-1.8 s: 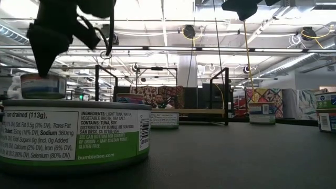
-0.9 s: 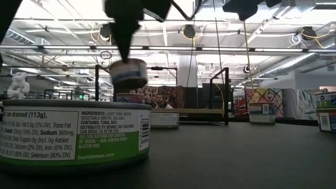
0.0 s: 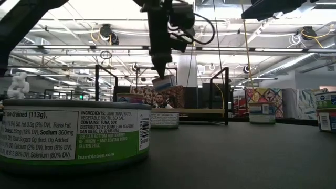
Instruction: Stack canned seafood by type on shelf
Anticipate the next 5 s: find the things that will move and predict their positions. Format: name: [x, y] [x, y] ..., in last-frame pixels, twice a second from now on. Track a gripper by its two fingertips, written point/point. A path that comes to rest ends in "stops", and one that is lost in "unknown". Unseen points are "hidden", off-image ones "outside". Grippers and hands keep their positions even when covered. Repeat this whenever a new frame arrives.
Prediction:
blue and orange seafood can: [165, 85] [162, 91] [160, 97] [158, 103] stops
left gripper: [162, 79]/[162, 78] [160, 86]/[160, 84] [158, 92]/[158, 91] [156, 99]/[156, 97] [171, 75]/[172, 74] [169, 25]/[171, 25] outside outside [144, 33]/[146, 29] [156, 45]/[158, 42] [234, 24]/[234, 21]
right gripper: [243, 19]/[242, 15] [243, 17]/[242, 13] [244, 15]/[243, 11] [244, 13]/[243, 9] [244, 13]/[243, 10] [244, 14]/[243, 11] [234, 18]/[232, 14] [242, 16]/[240, 13] [254, 43]/[252, 40] [270, 61]/[267, 59] [275, 66]/[272, 62]

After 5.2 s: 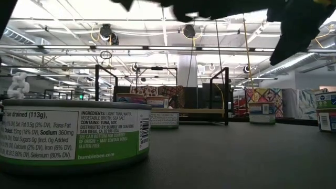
left gripper: [281, 5]/[278, 2] outside outside outside outside outside [197, 0]/[196, 0] [201, 15]/[201, 10] [201, 16]/[200, 11] [200, 19]/[200, 14] [200, 23]/[199, 19]
right gripper: [272, 66]/[270, 61] [271, 66]/[268, 62] [269, 64]/[266, 61] [279, 47]/[279, 43] [292, 25]/[296, 20] outside outside outside outside outside outside

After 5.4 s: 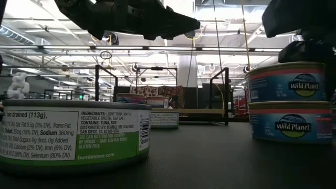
blue Wild Planet salmon can: [286, 83] [288, 83] [290, 83] [291, 83] [292, 83] [293, 83] [284, 85] [264, 73] [242, 49] [190, 43] [163, 64]
blue Wild Planet salmon can: [291, 123] [291, 123] [291, 123] [291, 123] [293, 123] [294, 123] [289, 122] [284, 122] stops
left gripper: [199, 27]/[199, 23] [202, 18]/[202, 15] [226, 23]/[229, 19] [253, 61]/[261, 50] [255, 71]/[262, 60] [257, 82]/[264, 69] [259, 84]/[264, 74] [248, 66]/[252, 60] [230, 40]/[234, 34] [182, 32]/[185, 28] [159, 55]/[161, 53]
right gripper: [330, 100]/[318, 97] [335, 87]/[334, 78] outside outside outside outside outside outside outside outside outside

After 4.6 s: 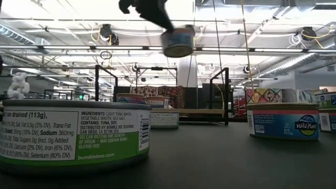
blue Wild Planet salmon can: [177, 43] [159, 69] [160, 87] [159, 100] stops
left gripper: [171, 32]/[174, 28] [156, 61]/[158, 59] [157, 80]/[159, 78] [156, 94]/[158, 92] [156, 93]/[158, 91] [156, 91]/[158, 89] [157, 84]/[160, 81] [183, 55]/[185, 52] [224, 39]/[228, 33] [268, 26]/[274, 17] [271, 76]/[279, 60]
right gripper: outside outside outside outside outside outside outside outside outside [287, 41]/[284, 37] [285, 32]/[281, 28]

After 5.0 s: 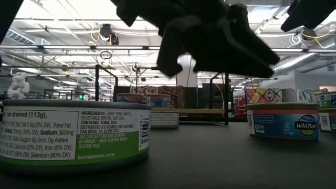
blue Wild Planet salmon can: [283, 122] [283, 122] [282, 122] [265, 120] [244, 82] [215, 54] [174, 51] [146, 63] [137, 76] [135, 82] [134, 87]
left gripper: [271, 76]/[279, 60] [267, 113]/[274, 94] [268, 118]/[272, 105] [265, 111]/[268, 106] [244, 71]/[248, 66] [214, 42]/[218, 38] [174, 40]/[177, 37] [148, 56]/[150, 54] [140, 70]/[143, 68] [139, 76]/[141, 73] [138, 82]/[140, 80]
right gripper: [285, 32]/[281, 28] [283, 32]/[280, 28] [282, 32]/[279, 28] [282, 32]/[279, 28] [282, 32]/[278, 28] [282, 32]/[278, 28] [280, 32]/[277, 28] [273, 32]/[270, 29] [264, 35]/[261, 32] stops

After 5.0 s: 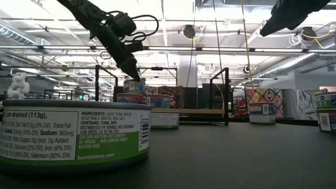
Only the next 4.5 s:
blue Wild Planet salmon can: [134, 87] [132, 93] stops
left gripper: [138, 82]/[140, 80] [135, 88]/[137, 86] [135, 88]/[138, 86] [136, 88]/[139, 86] [138, 88]/[140, 86] [138, 79]/[140, 77] [138, 57]/[140, 55] outside outside outside
right gripper: [263, 37]/[260, 33] [263, 37]/[260, 33] [263, 37]/[260, 33] [263, 37]/[260, 33] [263, 37]/[260, 33] [263, 37]/[260, 33] [263, 37]/[260, 33] [251, 31]/[249, 28] [240, 26]/[237, 23] [230, 12]/[229, 8]

